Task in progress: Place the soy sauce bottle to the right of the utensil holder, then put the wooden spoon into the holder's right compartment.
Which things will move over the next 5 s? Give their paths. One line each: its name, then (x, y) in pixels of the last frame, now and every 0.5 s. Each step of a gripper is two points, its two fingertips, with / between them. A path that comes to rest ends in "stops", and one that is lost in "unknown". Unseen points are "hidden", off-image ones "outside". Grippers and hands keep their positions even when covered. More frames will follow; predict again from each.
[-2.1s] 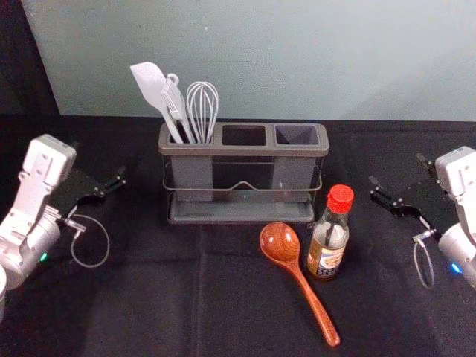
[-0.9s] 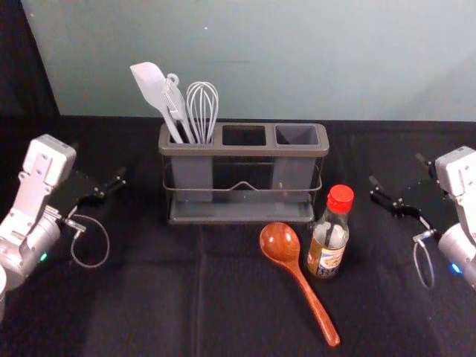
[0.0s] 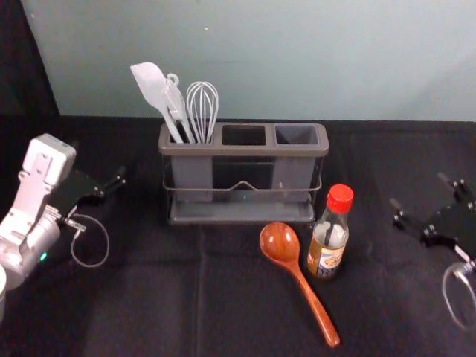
soy sauce bottle with red cap: (329, 237) (329, 237) (329, 237) (329, 237) (330, 236) (332, 234) (361, 212) (369, 188) (355, 174) (344, 172) (338, 170)
robot's right gripper: (392, 207)/(437, 182) (375, 235)/(413, 204) (325, 222)/(363, 189) (311, 213)/(349, 183) (314, 203)/(345, 180) (324, 196)/(340, 185) (355, 173)/(372, 163) (375, 142)/(392, 135) (353, 130)/(369, 125) (342, 129)/(358, 124) (335, 126)/(356, 119)

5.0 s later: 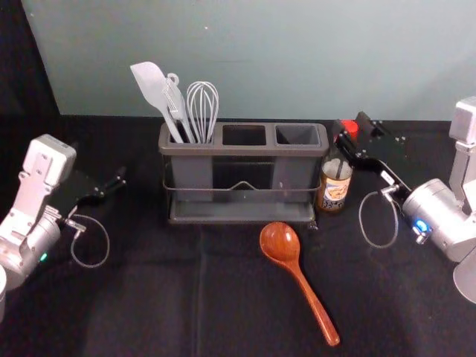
robot's right gripper: (335, 126)/(356, 119) (345, 99)/(387, 86) (312, 160)/(352, 133) (277, 247)/(312, 215) (275, 251)/(310, 218) (274, 262)/(309, 229) (283, 285)/(319, 254) (271, 271)/(309, 246) (264, 255)/(304, 234) (261, 255)/(300, 235) (256, 255)/(295, 235)

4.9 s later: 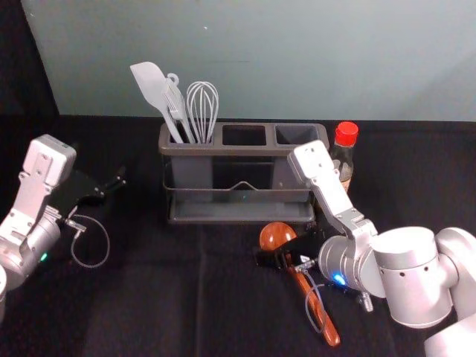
wooden spoon: (296, 274) (296, 274) (297, 272) (308, 263) (321, 240) (338, 203) (354, 181) (354, 180) (349, 165) (328, 98) (301, 50)
robot's right gripper: (257, 255)/(296, 235) (256, 255)/(296, 234) (261, 254)/(293, 237) (264, 242)/(298, 223) (278, 224)/(311, 200) (311, 171)/(352, 146) (324, 159)/(369, 135) (324, 159)/(369, 135) (322, 150)/(367, 126) (295, 65)/(340, 41) (267, 18)/outside

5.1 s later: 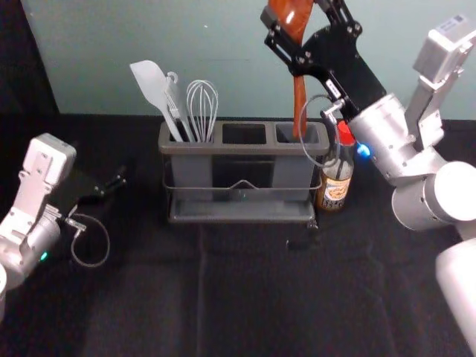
wooden spoon: (295, 41) (296, 58) (296, 74) (297, 92) (299, 109) (294, 123) (286, 136) stops
robot's right gripper: (265, 15)/outside (270, 20)/outside (271, 39)/(313, 18) (270, 65)/(310, 45) (273, 83)/(312, 64) (275, 86)/(315, 67) (273, 85)/(320, 63) (288, 62)/(339, 43) (380, 23)/(440, 13) (403, 82)/(458, 72) (369, 143)/(416, 128)

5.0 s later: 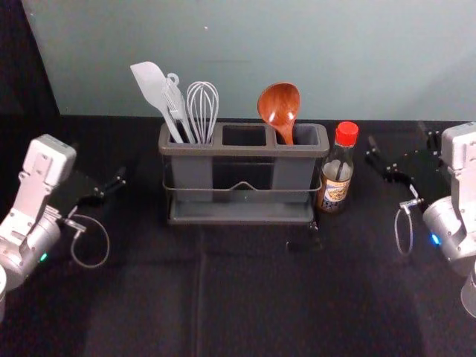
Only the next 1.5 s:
robot's right gripper: (369, 143)/(416, 128) (369, 149)/(416, 134) (375, 150)/(421, 137) (377, 151)/(424, 138)

